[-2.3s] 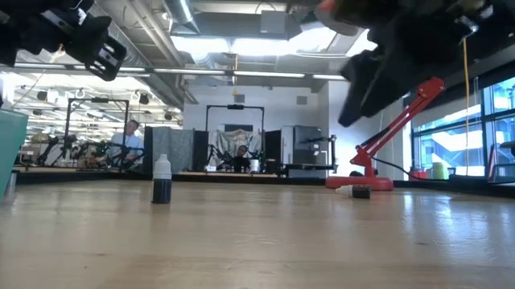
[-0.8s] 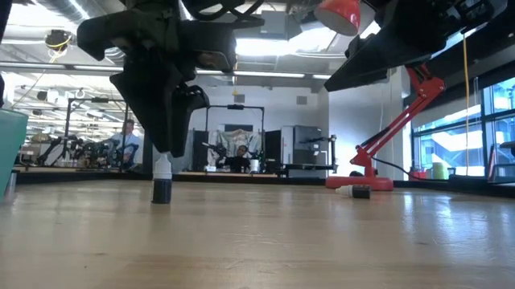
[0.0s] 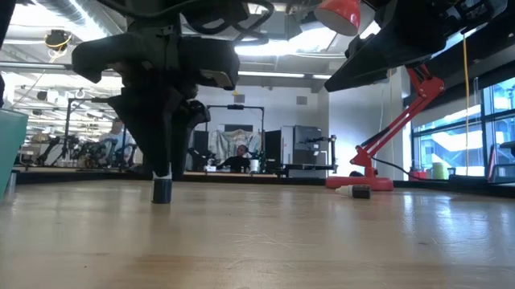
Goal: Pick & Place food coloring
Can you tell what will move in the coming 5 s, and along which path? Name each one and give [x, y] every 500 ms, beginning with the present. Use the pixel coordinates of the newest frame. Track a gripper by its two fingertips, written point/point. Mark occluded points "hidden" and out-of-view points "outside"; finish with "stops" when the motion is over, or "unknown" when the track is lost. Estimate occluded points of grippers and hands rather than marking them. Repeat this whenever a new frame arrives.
dark food coloring bottle with white cap: [162, 180] [162, 180] [139, 130] [117, 81] [104, 51] hidden hidden hidden hidden hidden hidden
robot's left gripper: [175, 178]/[161, 176] [178, 177]/[166, 175] [168, 179]/[159, 178] [154, 153]/[147, 151] [12, 22]/outside outside outside outside outside outside outside
robot's right gripper: [342, 75]/[326, 88] [342, 75]/[326, 88] [342, 75]/[326, 88] [342, 75]/[326, 88] [342, 75]/[326, 88] [339, 75]/[324, 88] [333, 71]/[319, 85] stops

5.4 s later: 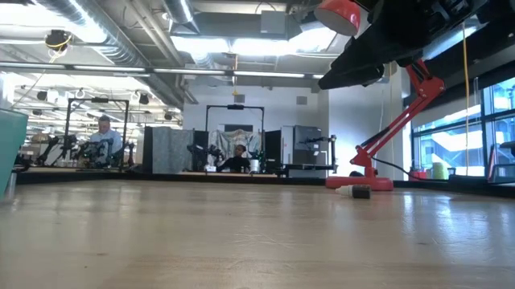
dark food coloring bottle with white cap: [353, 191] [353, 191] [353, 191] [353, 191] [353, 191] [353, 191] [353, 191] [344, 179] [245, 59] [207, 34] [204, 27]
robot's left gripper: outside outside [178, 17]/outside [172, 21]/outside [172, 21]/outside [171, 21]/outside [171, 22]/outside [171, 22]/outside [177, 45]/[158, 17] [203, 61]/[190, 40] [214, 36]/[206, 15]
robot's right gripper: [332, 70]/[319, 86] [325, 109]/[325, 114] [355, 162]/[358, 160] [356, 182]/[360, 180] [360, 175]/[365, 173] [354, 193]/[359, 189] [356, 205]/[361, 201] [346, 188]/[348, 187] [251, 61]/[253, 65] [210, 37]/[214, 40] [208, 29]/[212, 34]

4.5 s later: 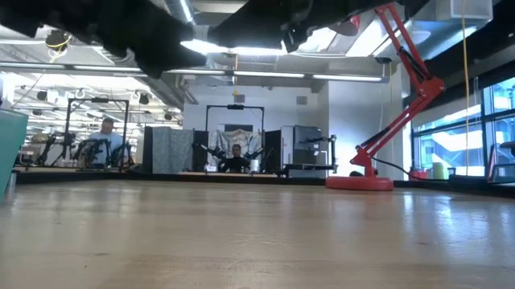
dark food coloring bottle with white cap: [207, 34] [204, 27] [202, 27] [186, 27] [164, 29] hidden hidden hidden hidden hidden hidden
robot's left gripper: [203, 61]/[190, 40] [214, 36]/[206, 15] [211, 30]/[209, 24] [206, 24]/[202, 17] [119, 31]/[113, 21] outside outside outside outside outside outside
robot's right gripper: [210, 37]/[214, 40] [208, 29]/[212, 34] [208, 30]/[212, 34] [214, 48]/[220, 61] [253, 123]/[257, 126] [251, 124]/[258, 129] [250, 124]/[258, 128] [251, 124]/[258, 129] [251, 124]/[258, 129] [263, 121]/[263, 120] [279, 87]/[279, 97]

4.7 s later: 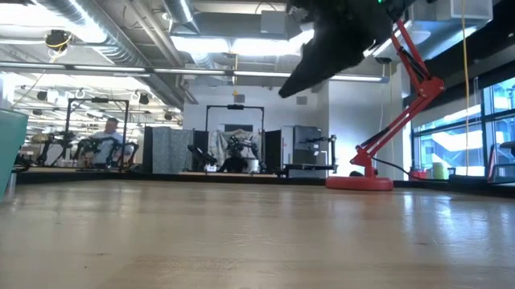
robot's left gripper: outside outside outside [134, 7]/outside [118, 21]/[97, 3] [116, 35]/[96, 18] [116, 36]/[96, 20] stops
robot's right gripper: [282, 96]/[278, 99] [264, 71]/[260, 90] [298, 51]/[291, 74] [347, 44]/[337, 67] [367, 50]/[357, 72] [383, 60]/[374, 81] [386, 61]/[382, 78] [402, 57]/[392, 76] [417, 45]/[397, 67] stops

